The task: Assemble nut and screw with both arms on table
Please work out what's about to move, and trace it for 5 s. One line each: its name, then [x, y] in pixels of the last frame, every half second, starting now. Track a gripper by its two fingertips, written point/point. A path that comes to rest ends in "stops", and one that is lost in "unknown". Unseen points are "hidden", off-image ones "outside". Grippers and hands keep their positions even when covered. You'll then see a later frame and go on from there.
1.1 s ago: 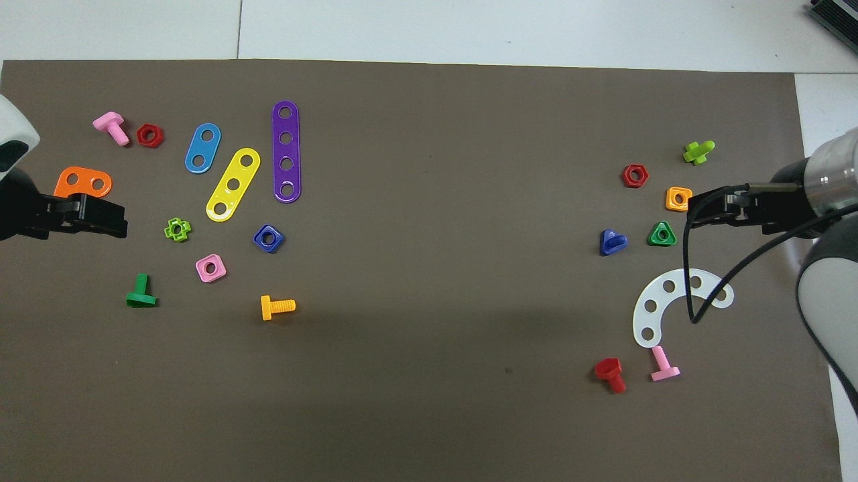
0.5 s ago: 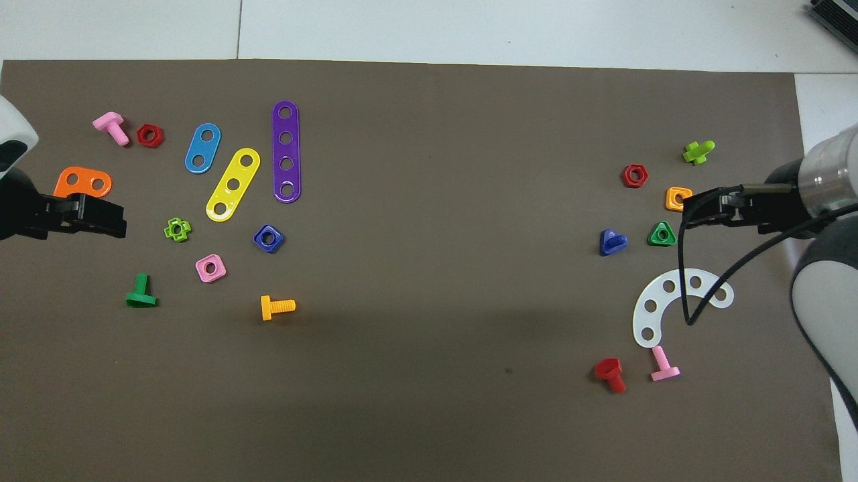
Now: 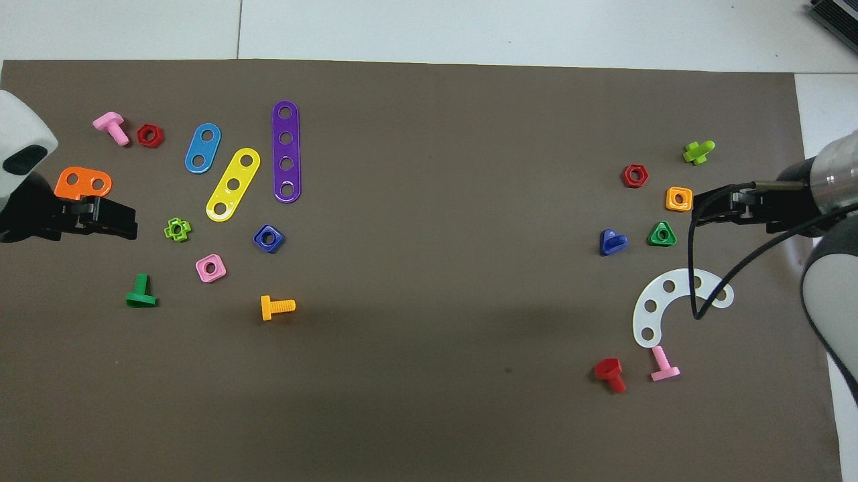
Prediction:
blue square nut: [268, 238] [268, 238] [268, 238] [268, 238] hidden hidden hidden [266, 235] [279, 227] [322, 223] [387, 241]
blue triangular-head screw: [613, 242] [613, 242] [613, 242] [613, 242] [612, 242] [607, 237] [576, 225] [495, 235] [453, 252] hidden [430, 284]
robot's left gripper: [128, 229]/[55, 231] [197, 219]/[139, 219] [259, 226]/[212, 216] [285, 238]/[246, 217] [284, 246]/[249, 220] [282, 250]/[253, 226] [277, 245]/[259, 231] [271, 236]/[249, 229] [294, 223]/[268, 223] [335, 219]/[310, 222] [397, 227]/[372, 233]
robot's right gripper: [768, 223]/[698, 217] [727, 228]/[665, 225] [687, 233]/[635, 233] [651, 229]/[605, 232] [630, 237]/[591, 243] [621, 242]/[608, 244] [588, 224]/[579, 225] [498, 238]/[488, 237] [443, 274]/[433, 273] [443, 283]/[423, 282] [522, 251]/[469, 242]

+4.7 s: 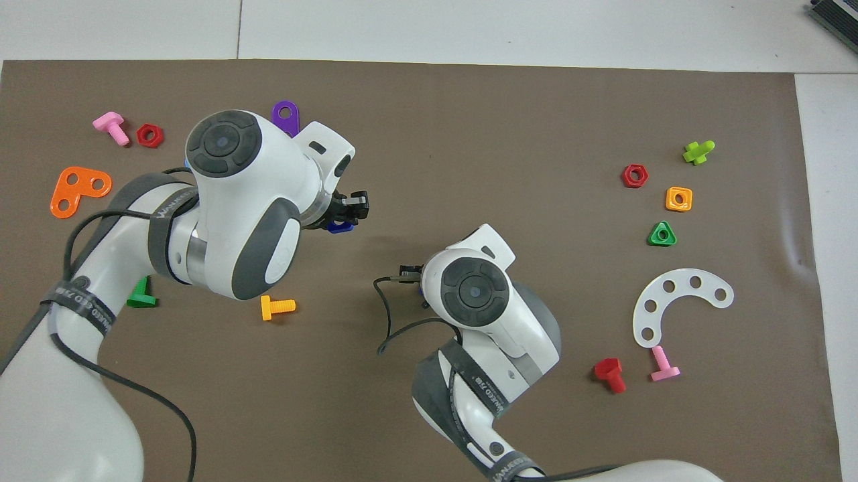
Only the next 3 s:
blue square nut: [338, 222] [420, 253] hidden hidden [430, 289] stops
robot's left gripper: [352, 216]/[327, 221] [427, 247]/[402, 252] [440, 273]/[416, 277] [442, 287]/[419, 290] [449, 271]/[408, 277] [360, 216]/[306, 233] [209, 230]/[144, 242]
robot's right gripper: [458, 274]/[422, 271] [580, 245]/[523, 236] [711, 239]/[646, 230] [753, 225]/[681, 218] [749, 222]/[679, 222] [754, 214]/[686, 213] [760, 211]/[690, 209]

